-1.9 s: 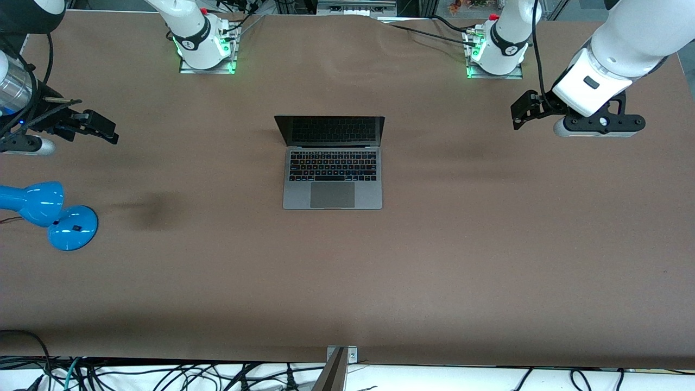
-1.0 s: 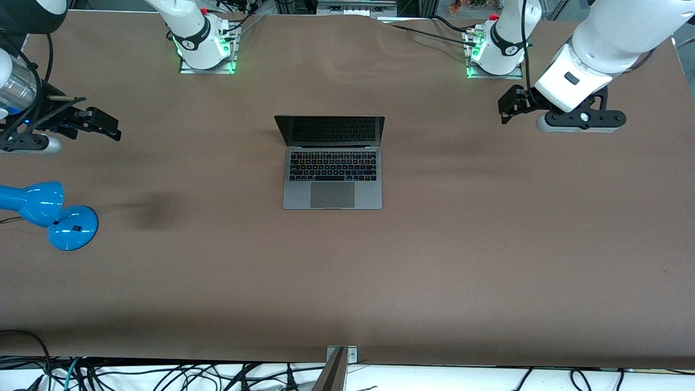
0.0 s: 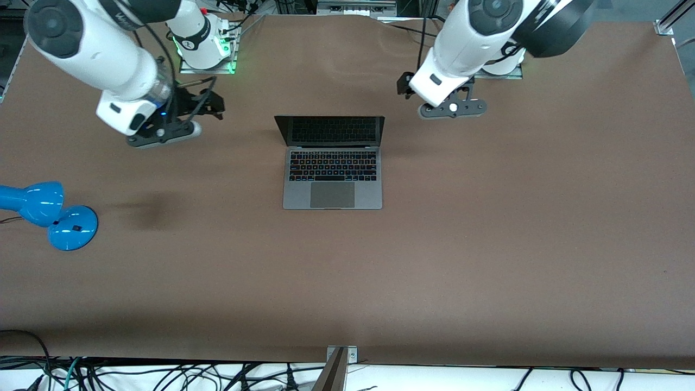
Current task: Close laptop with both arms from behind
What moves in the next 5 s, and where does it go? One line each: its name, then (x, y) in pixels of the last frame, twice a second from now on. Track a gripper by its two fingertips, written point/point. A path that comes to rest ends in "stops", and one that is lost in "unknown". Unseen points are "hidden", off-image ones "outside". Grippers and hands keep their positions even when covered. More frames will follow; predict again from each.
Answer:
grey laptop: (331, 163) (331, 163) (331, 163) (331, 163) (331, 164) (332, 168) (332, 172) stops
robot's left gripper: (407, 94)/(445, 91) (379, 90)/(412, 85) (363, 94)/(371, 92) (364, 101)/(364, 101) (363, 110)/(364, 110) (365, 120)/(365, 120) (368, 129)/(368, 129) (366, 139)/(367, 139) (366, 148)/(367, 147) (371, 160)/(371, 160) (373, 168)/(373, 168)
robot's right gripper: (183, 124)/(220, 116) (229, 106)/(264, 103) (272, 93)/(282, 93) (285, 90)/(289, 91) (290, 92)/(291, 92) (284, 106)/(285, 106) (286, 120)/(287, 120) (285, 134)/(286, 134) (282, 146)/(283, 146) (282, 159)/(282, 159) (284, 170)/(285, 170)

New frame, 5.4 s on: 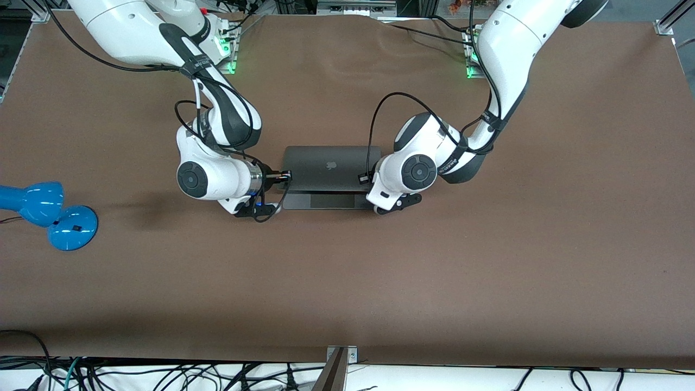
robot's left gripper: (374, 172)/(374, 172) (374, 176)/(374, 175) (374, 179)/(374, 179) (376, 182)/(376, 182) (375, 184)/(376, 184) (372, 187)/(378, 185) (366, 193)/(389, 185) (367, 199)/(394, 190) (384, 187)/(414, 178) (411, 177)/(446, 168) (463, 175)/(501, 168)
robot's right gripper: (286, 177)/(286, 177) (287, 186)/(287, 186) (288, 194)/(289, 194) (288, 199)/(289, 199) (291, 203)/(292, 203) (293, 204)/(294, 204) (290, 208)/(297, 207) (264, 201)/(291, 196) (213, 179)/(245, 174) (133, 158)/(172, 157) (87, 136)/(129, 138)

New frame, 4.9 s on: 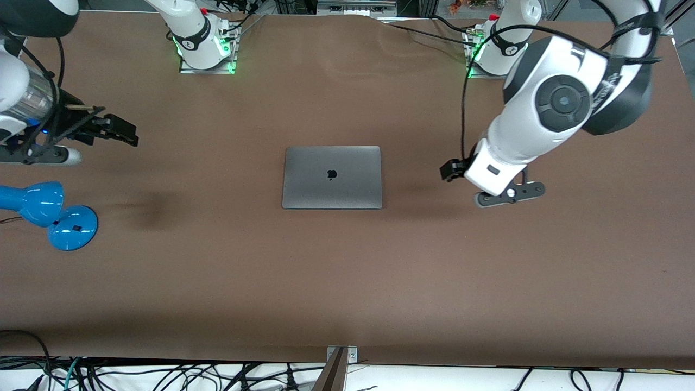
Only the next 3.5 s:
robot's left gripper: (450, 177)/(487, 170) (495, 156)/(538, 153) (527, 127)/(574, 124) (541, 118)/(589, 116) (536, 127)/(583, 124) (529, 129)/(573, 127) (542, 125)/(586, 123) (558, 119)/(604, 118)
robot's right gripper: (94, 141)/(135, 142) (75, 130)/(116, 134) (61, 124)/(102, 129) (59, 129)/(101, 133) stops

